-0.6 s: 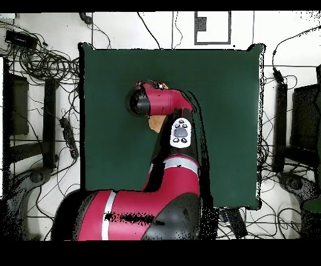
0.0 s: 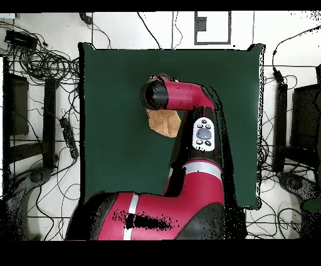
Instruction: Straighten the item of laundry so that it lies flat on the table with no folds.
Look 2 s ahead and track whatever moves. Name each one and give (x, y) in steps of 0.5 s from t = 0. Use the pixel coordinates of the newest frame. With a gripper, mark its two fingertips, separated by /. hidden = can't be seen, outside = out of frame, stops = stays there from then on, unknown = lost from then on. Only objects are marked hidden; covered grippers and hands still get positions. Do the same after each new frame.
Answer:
gripper: (171, 78)/(171, 78) (173, 77)/(173, 77) (163, 72)/(170, 73) (160, 72)/(171, 74) (160, 80)/(170, 82)

